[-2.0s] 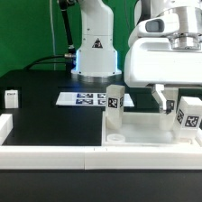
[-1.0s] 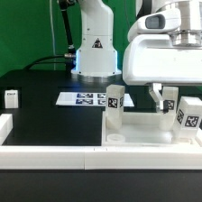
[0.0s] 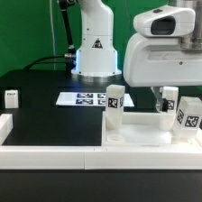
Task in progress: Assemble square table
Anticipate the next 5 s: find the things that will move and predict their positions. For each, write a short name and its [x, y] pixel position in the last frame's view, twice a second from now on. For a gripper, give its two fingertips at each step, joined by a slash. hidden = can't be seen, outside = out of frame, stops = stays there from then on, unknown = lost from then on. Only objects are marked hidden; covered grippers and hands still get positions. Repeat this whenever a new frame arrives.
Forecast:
gripper: [166, 111]/outside [176, 110]/[195, 111] [180, 109]/[197, 113] [180, 108]/[191, 113] [172, 106]/[199, 114] [165, 107]/outside [163, 112]/outside [168, 113]/[200, 113] [177, 112]/[195, 114] [179, 111]/[188, 115] [181, 109]/[188, 114]

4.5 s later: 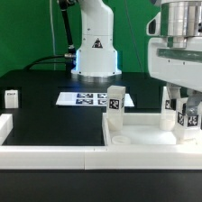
gripper: [179, 111]/[188, 115] [181, 109]/[188, 114] [175, 107]/outside [171, 110]/outside [180, 111]/outside [182, 110]/[198, 114] [184, 110]/[191, 114] [177, 113]/outside [172, 112]/outside [169, 113]/[199, 112] [175, 113]/[193, 114]

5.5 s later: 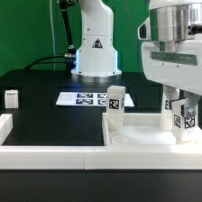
white table leg: [185, 121] [189, 122] [189, 122] [189, 122] [189, 122] stops
gripper: [177, 111]/[187, 115] [182, 111]/[187, 116] [172, 111]/[200, 118] [166, 115]/outside [176, 117]/[200, 118] [180, 117]/[197, 120] [182, 116]/[190, 121] [185, 117]/[188, 122] [174, 120]/outside [170, 120]/outside [177, 120]/[200, 122]

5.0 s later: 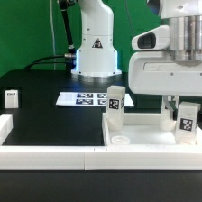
white table leg: [187, 123] [186, 123] [184, 122] [186, 122] [187, 122] [187, 122] [187, 122] [187, 122] [187, 122] [184, 122] [183, 122]
gripper: [177, 120]/[200, 122] [181, 119]/[195, 122] [183, 119]/[189, 123] [189, 119]/[189, 124] [190, 116]/[189, 127] [189, 118]/[197, 130] [171, 120]/[195, 130] [165, 118]/[200, 123] [164, 119]/outside [176, 119]/[193, 121] [178, 119]/[192, 122]

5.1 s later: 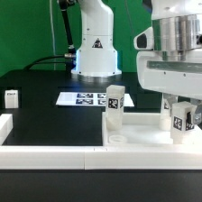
gripper: [179, 119]/[192, 122] [184, 120]/[189, 125] [187, 119]/[188, 125] [185, 113]/[188, 124] [173, 84]/[178, 89] [173, 84]/[178, 90] [118, 80]/[130, 81] [102, 84]/[124, 83] [62, 87]/[90, 86] [36, 88]/[68, 85] [28, 93]/[58, 89]

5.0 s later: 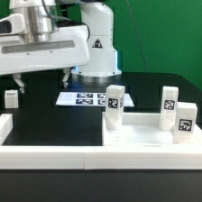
white table leg: [11, 99] [11, 99] [11, 99] [11, 99] [11, 99] [11, 99] [11, 99] [12, 99] [12, 99] [18, 94] [18, 81]
gripper: [28, 93]/[58, 89] [3, 98]/[33, 92] outside/[27, 92] outside/[27, 91] [1, 104]/[28, 100] outside/[25, 100] outside/[25, 100] [3, 102]/[20, 100] [6, 102]/[18, 101] [12, 95]/[24, 94] [11, 86]/[24, 84]

